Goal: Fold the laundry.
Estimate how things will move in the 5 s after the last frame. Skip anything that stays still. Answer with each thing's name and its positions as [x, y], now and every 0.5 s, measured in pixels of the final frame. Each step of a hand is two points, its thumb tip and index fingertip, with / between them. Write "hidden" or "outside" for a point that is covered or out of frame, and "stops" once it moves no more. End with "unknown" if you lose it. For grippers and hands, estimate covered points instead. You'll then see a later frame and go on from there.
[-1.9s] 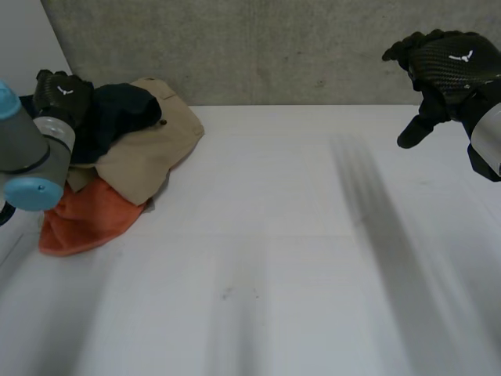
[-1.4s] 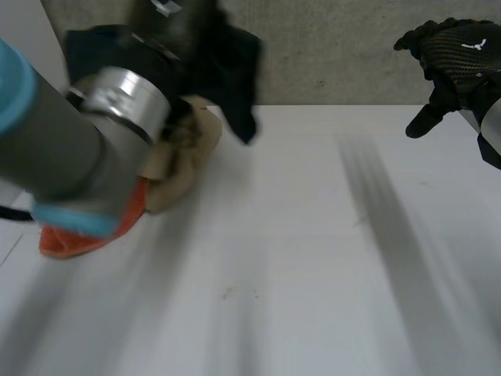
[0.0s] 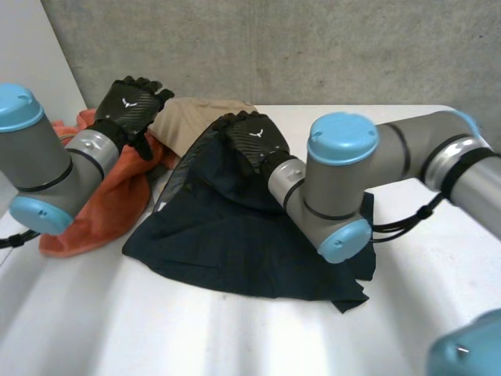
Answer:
dark navy shorts: [247, 227] [266, 225] [277, 230] [286, 238] [294, 245] [304, 231] [319, 205] [326, 207] [333, 212] [331, 209] [330, 208]
khaki shorts: [204, 146] [205, 146] [174, 152] [135, 158] [96, 164] [88, 165] stops
left robot hand: [148, 157]/[172, 94] [156, 146]/[182, 82] [153, 141]/[176, 76] [148, 138]/[166, 70] [143, 135]/[156, 65] [171, 184]/[186, 106] [150, 112]/[145, 32] [216, 258]/[226, 181] [261, 270]/[272, 220] [186, 148]/[183, 116] [252, 277]/[257, 200]
right robot hand: [239, 164]/[217, 128] [309, 155]/[286, 119] [331, 158]/[309, 125] [341, 165]/[321, 135] [352, 172]/[333, 145] [359, 143]/[341, 117] [365, 89]/[348, 65] [363, 93]/[346, 72] [367, 104]/[350, 84] [362, 90]/[346, 72] [360, 87]/[344, 70]

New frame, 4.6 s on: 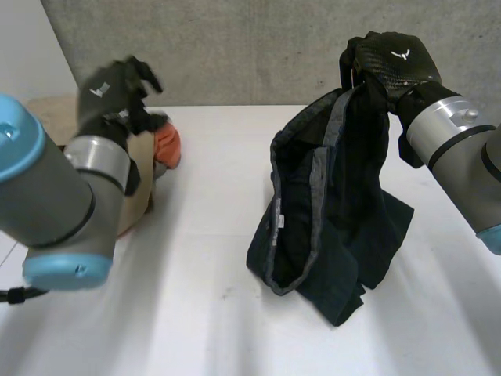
dark navy shorts: [330, 208] [330, 208] [331, 204] [317, 213] [300, 225] [290, 232] [291, 230] [292, 226] [283, 220] [275, 215] [272, 212]
left robot hand: [165, 120]/[160, 90] [256, 280]/[259, 203] [275, 254]/[277, 213] [282, 222]/[290, 175] [286, 190]/[301, 126] [227, 227]/[250, 150] [174, 279]/[194, 218] [194, 256]/[206, 215] [193, 202]/[205, 148] [191, 148]/[204, 80] [209, 196]/[223, 136]
right robot hand: [361, 86]/[344, 69] [361, 88]/[344, 71] [352, 89]/[335, 71] [374, 111]/[359, 77] [404, 139]/[391, 85] [398, 216]/[380, 151] [368, 274]/[346, 218] [364, 253]/[345, 207] [360, 208]/[342, 154] [356, 163]/[339, 101] [350, 226]/[329, 159]

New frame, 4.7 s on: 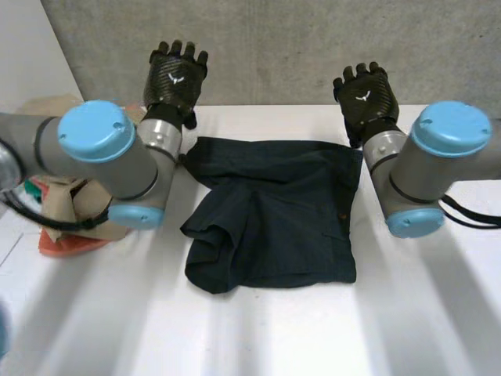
dark navy shorts: [272, 212] [272, 212] [259, 212] [245, 211] [256, 212] [265, 209] [278, 238] [290, 87] [283, 174] [273, 235] [270, 256]
left robot hand: [191, 127]/[204, 53] [221, 243]/[236, 190] [163, 185]/[171, 150] [138, 199]/[163, 136] [162, 254]/[183, 208] [168, 260]/[189, 220] [168, 278]/[191, 239] [161, 93]/[173, 61] [190, 225]/[204, 185] [169, 273]/[201, 206] [187, 197]/[204, 154]
right robot hand: [354, 145]/[337, 80] [348, 280]/[324, 211] [340, 286]/[321, 227] [345, 262]/[325, 220] [363, 256]/[341, 212] [375, 251]/[350, 206] [395, 262]/[362, 220] [399, 86]/[381, 53] [359, 204]/[341, 169] [392, 279]/[362, 243] [397, 289]/[365, 251]

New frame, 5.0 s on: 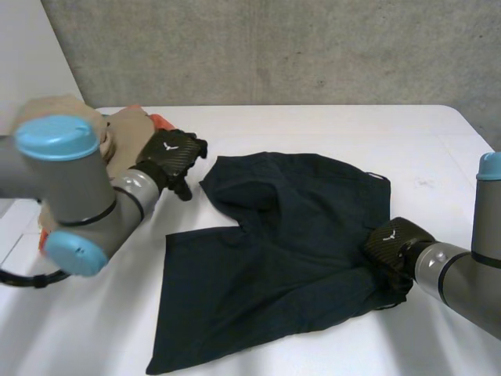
left robot hand: [187, 197]/[204, 154] [218, 202]/[234, 169] [239, 177]/[262, 139] [239, 170]/[262, 133] [226, 179]/[243, 147] [213, 187]/[225, 161] [195, 146]/[212, 116] [243, 171]/[268, 124] [213, 239]/[238, 187] [184, 308]/[207, 250] [180, 351]/[202, 295]
right robot hand: [397, 289]/[365, 251] [393, 288]/[361, 248] [394, 289]/[360, 248] [394, 290]/[360, 248] [393, 290]/[360, 248] [393, 290]/[359, 248] [395, 282]/[363, 241] [399, 287]/[367, 247] [397, 278]/[366, 237] [395, 269]/[365, 228] [394, 265]/[365, 224]

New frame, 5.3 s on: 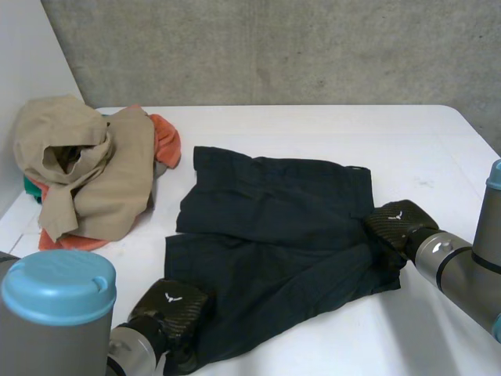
dark navy shorts: [268, 248] [275, 245] [283, 243] [286, 220] [288, 202] [298, 203] [327, 211] [282, 220] [281, 221] stops
left robot hand: [187, 367]/[211, 315] [184, 317]/[208, 269] [180, 258]/[205, 215] [197, 195]/[217, 136] [210, 164]/[225, 91] [206, 237]/[219, 161] [201, 218]/[210, 138] [188, 178]/[193, 95] [207, 189]/[228, 108] [225, 200]/[262, 120] [242, 233]/[291, 153]
right robot hand: [394, 265]/[365, 224] [407, 265]/[377, 225] [423, 265]/[393, 226] [407, 208]/[389, 152] [392, 179]/[382, 115] [395, 239]/[378, 192] [410, 216]/[392, 180] [241, 246]/[223, 220] [282, 237]/[266, 196] [322, 229]/[310, 172] [341, 239]/[323, 188]

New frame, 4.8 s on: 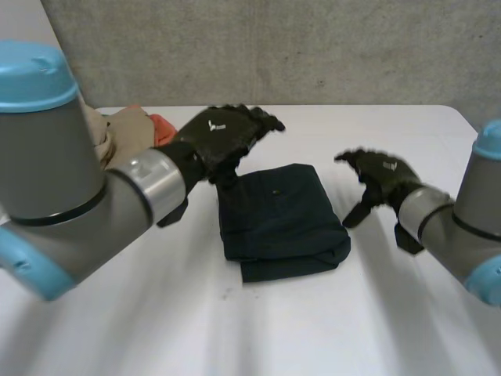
dark navy shorts: [280, 224] [295, 210] [331, 175] [453, 150] [465, 158] stops
khaki shorts: [88, 165] [88, 165] [88, 165] [88, 165] [88, 165] [125, 157] [163, 148] [235, 194] [257, 221] [258, 228] [261, 242]
left robot hand: [236, 206]/[283, 128] [246, 247]/[298, 164] [251, 248]/[302, 162] [253, 250]/[307, 167] [253, 247]/[305, 164] [252, 217]/[288, 150] [252, 187]/[270, 136] [241, 186]/[270, 122] [177, 242]/[200, 172] [168, 252]/[185, 184] [160, 239]/[173, 170]
right robot hand: [347, 224]/[336, 158] [348, 228]/[332, 187] [373, 180]/[368, 149] [499, 161]/[496, 129] outside outside outside [399, 184]/[377, 111] [337, 229]/[297, 163] [320, 279]/[281, 238] [314, 273]/[268, 220]

